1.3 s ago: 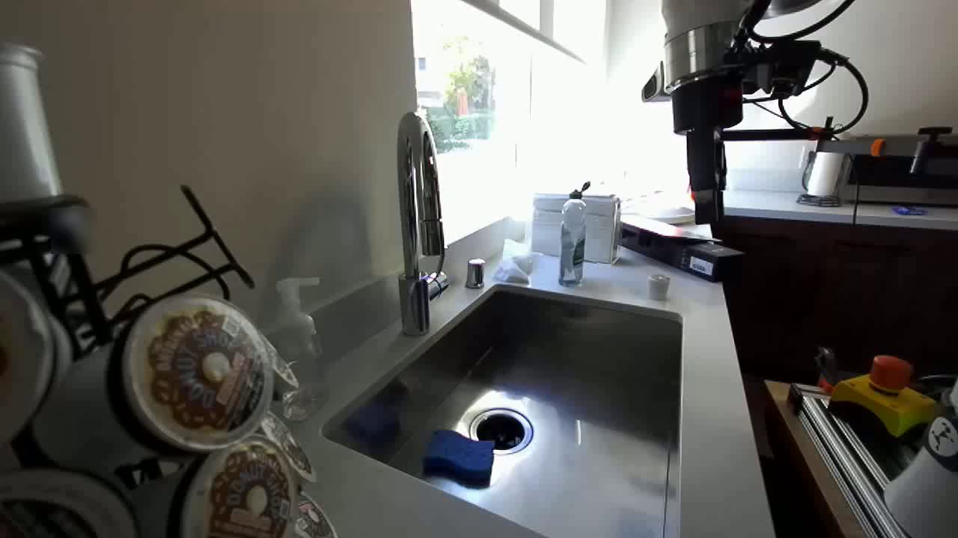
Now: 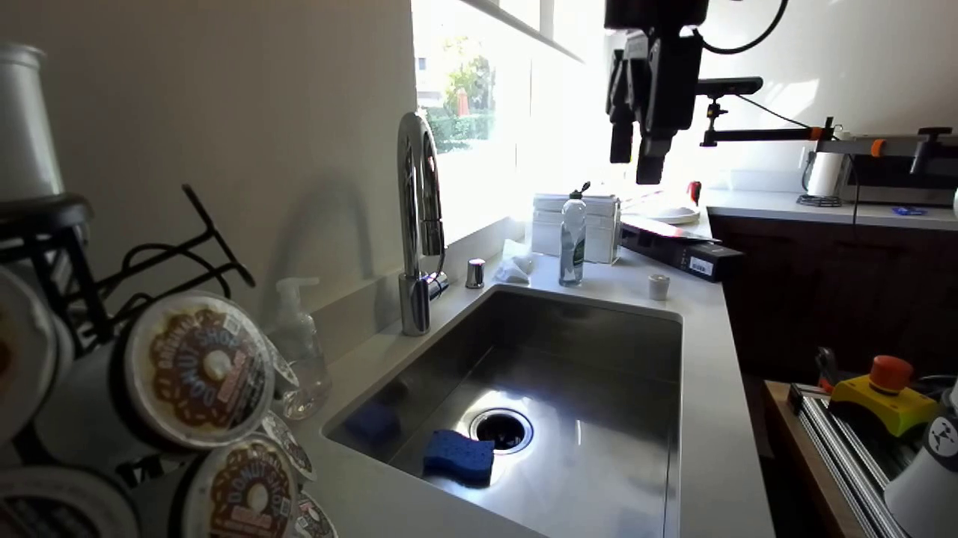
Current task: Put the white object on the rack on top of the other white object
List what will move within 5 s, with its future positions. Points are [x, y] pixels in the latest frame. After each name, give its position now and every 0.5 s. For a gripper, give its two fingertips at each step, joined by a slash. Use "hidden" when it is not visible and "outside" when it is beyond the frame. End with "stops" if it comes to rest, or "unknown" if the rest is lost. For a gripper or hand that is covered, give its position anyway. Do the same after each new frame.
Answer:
small white cup: [9, 124] [9, 124] [9, 124] [9, 124] [9, 124] [9, 124] [9, 124] [9, 124] [9, 124] [12, 120] [26, 102]
gripper: [618, 164]/[643, 187] [573, 148]/[598, 170] [537, 168]/[563, 194] [432, 162]/[475, 198] [330, 78]/[389, 111] [201, 51]/[271, 89] [66, 32]/[140, 77] outside/[42, 84] outside outside outside

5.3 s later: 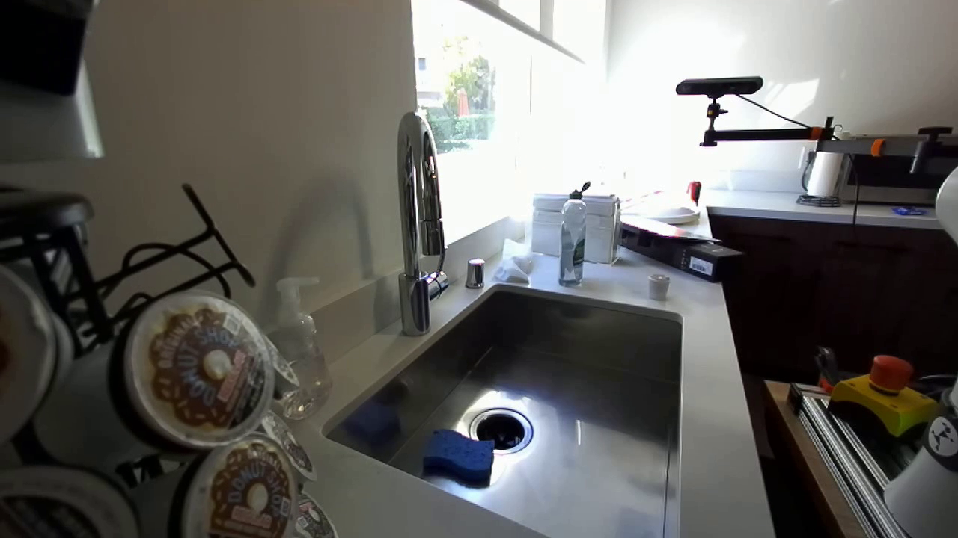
small white cup: [36, 90] [251, 34] [416, 57] [455, 74] [474, 72] [539, 62] [595, 80] [634, 115] [647, 126] [670, 153] [694, 183]
gripper: outside/[20, 75] outside [430, 47]/[446, 59] [449, 62]/[463, 74] [459, 57]/[469, 67] [536, 41]/[534, 48] [612, 76]/[602, 83] [643, 106]/[629, 113] [650, 114]/[635, 120] [683, 149]/[663, 154] [709, 177]/[686, 183]

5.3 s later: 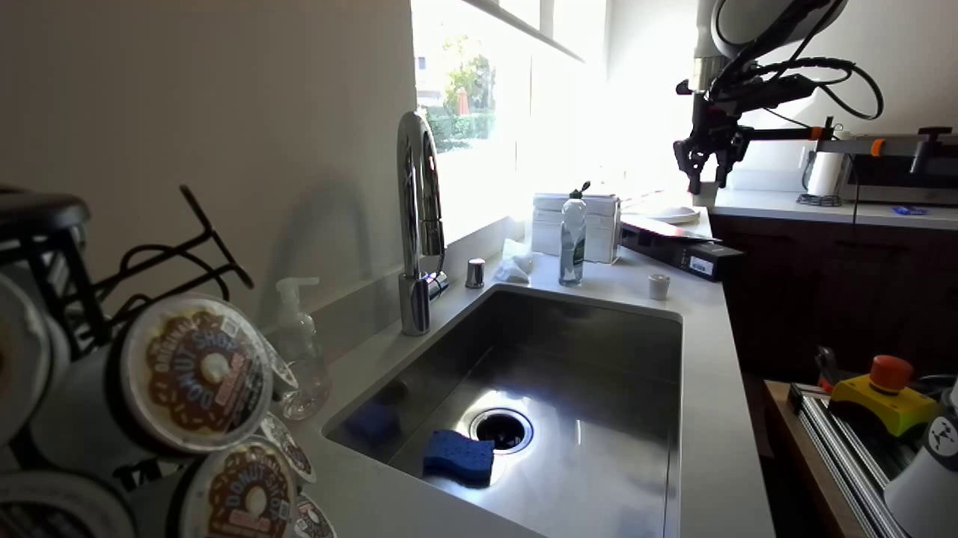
small white cup: [705, 194] [703, 195] [692, 203] [687, 220] [686, 237] [678, 248] [671, 255] [668, 259] stops
gripper: [718, 187]/[695, 193] [716, 187]/[693, 193] [705, 196]/[682, 201] [700, 214]/[677, 219] [699, 230]/[676, 236] [692, 240]/[670, 245] [681, 249]/[659, 254] [679, 253]/[657, 259] stops

